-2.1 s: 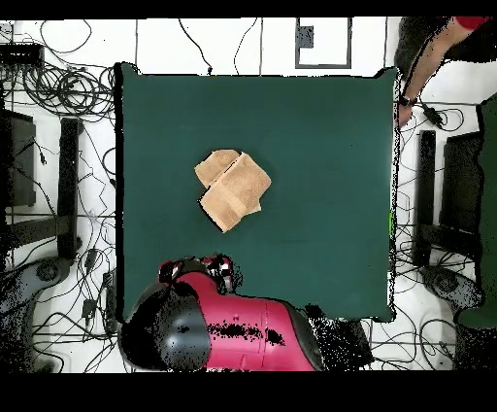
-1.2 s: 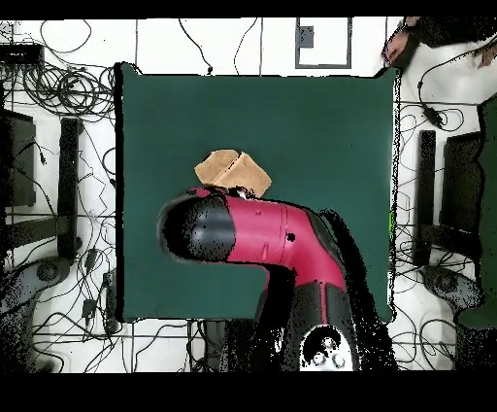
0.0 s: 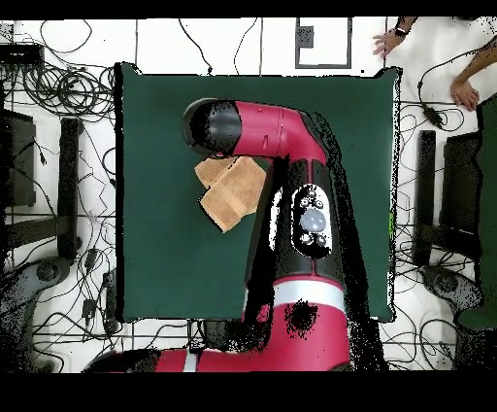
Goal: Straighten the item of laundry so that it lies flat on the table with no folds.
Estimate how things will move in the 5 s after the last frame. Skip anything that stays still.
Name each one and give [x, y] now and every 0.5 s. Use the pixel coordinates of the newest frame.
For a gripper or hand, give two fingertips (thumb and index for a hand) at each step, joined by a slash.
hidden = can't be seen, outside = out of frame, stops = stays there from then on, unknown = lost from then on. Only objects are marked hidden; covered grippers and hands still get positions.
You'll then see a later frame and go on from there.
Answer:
hand on the left: [384, 58]/[373, 54] [386, 91]/[374, 93] [391, 216]/[381, 226] [391, 76]/[380, 80] outside outside outside outside outside outside outside
hand on the right: [457, 105]/[469, 110] [457, 105]/[469, 110] [457, 105]/[469, 110] [457, 105]/[469, 110] [456, 77]/[466, 83] [455, 40]/[461, 47] outside outside outside outside outside
gripper: [222, 122]/[239, 121] [223, 126]/[240, 125] [224, 128]/[240, 127] [223, 123]/[239, 122] [207, 117]/[226, 117] [203, 130]/[222, 130] [206, 136]/[224, 136] [212, 140]/[230, 139] [220, 148]/[236, 147] [225, 151]/[240, 150] [221, 155]/[236, 153]

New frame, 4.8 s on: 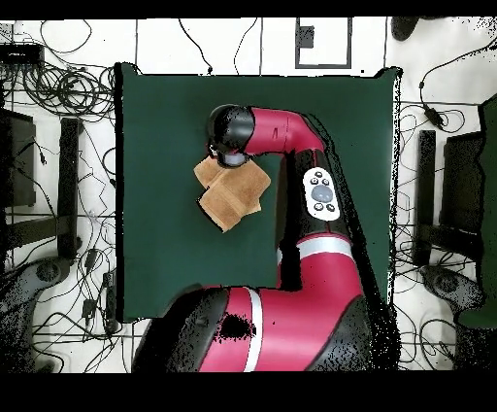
gripper: [223, 153]/[238, 152] [220, 155]/[234, 153] [220, 159]/[235, 158] [217, 166]/[232, 164] [217, 167]/[232, 165] [216, 168]/[232, 166] [207, 173]/[222, 170] [209, 176]/[224, 172] [216, 178]/[231, 174] [216, 179]/[231, 175] [219, 188]/[234, 184]

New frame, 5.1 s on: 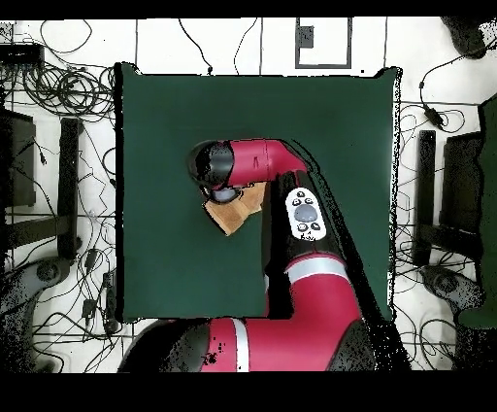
gripper: [220, 191]/[235, 187] [220, 208]/[234, 204] [215, 221]/[230, 217] [214, 225]/[229, 221] [216, 226]/[231, 222] [217, 224]/[232, 221] [207, 223]/[222, 219] [206, 225]/[220, 221] [201, 230]/[215, 226] [196, 238]/[210, 233] [195, 238]/[209, 233]

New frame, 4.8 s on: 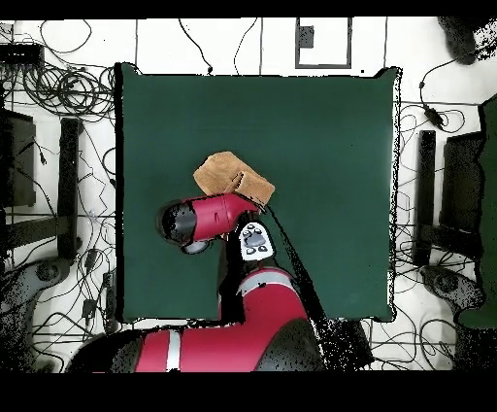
tan towel: [235, 197] [237, 198] [248, 207] [248, 207] [248, 207] [248, 207] [248, 207] [249, 206] [250, 205] [259, 202] [267, 200]
gripper: [195, 239]/[209, 234] [200, 238]/[214, 233] [229, 243]/[245, 240] [225, 242]/[241, 238] [220, 242]/[236, 239] [215, 234]/[230, 230] [211, 223]/[224, 219] [211, 221]/[225, 217] [212, 221]/[225, 217] [220, 215]/[234, 213] [248, 206]/[262, 204]

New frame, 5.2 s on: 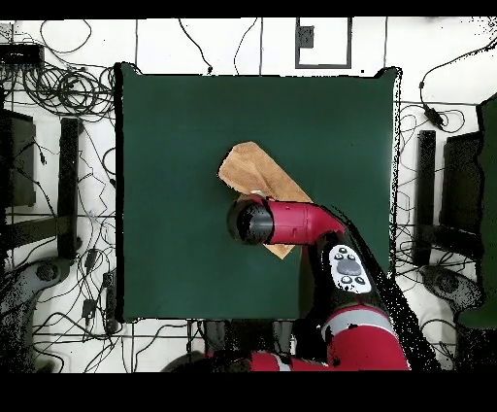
gripper: [251, 205]/[265, 204] [250, 206]/[265, 204] [256, 205]/[270, 202] [284, 196]/[299, 193] [302, 179]/[318, 175] [316, 178]/[333, 175] [312, 177]/[328, 175] [299, 173]/[316, 171] [276, 180]/[292, 178] [260, 187]/[275, 184] [253, 191]/[269, 188]

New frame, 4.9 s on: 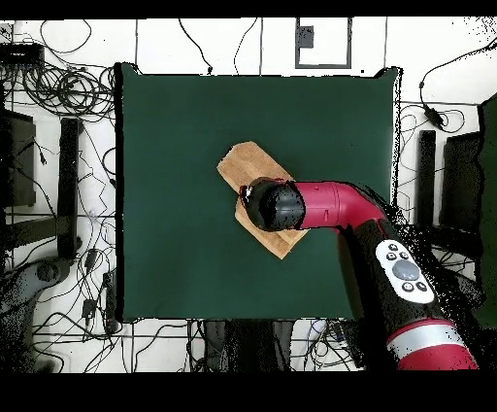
gripper: [254, 190]/[270, 187] [237, 198]/[252, 194] [223, 204]/[237, 200] [225, 205]/[239, 200] [245, 202]/[259, 198] [257, 197]/[273, 194] [252, 199]/[267, 195] [246, 200]/[261, 196] [247, 200]/[261, 197] [250, 204]/[265, 201] [251, 203]/[266, 200]

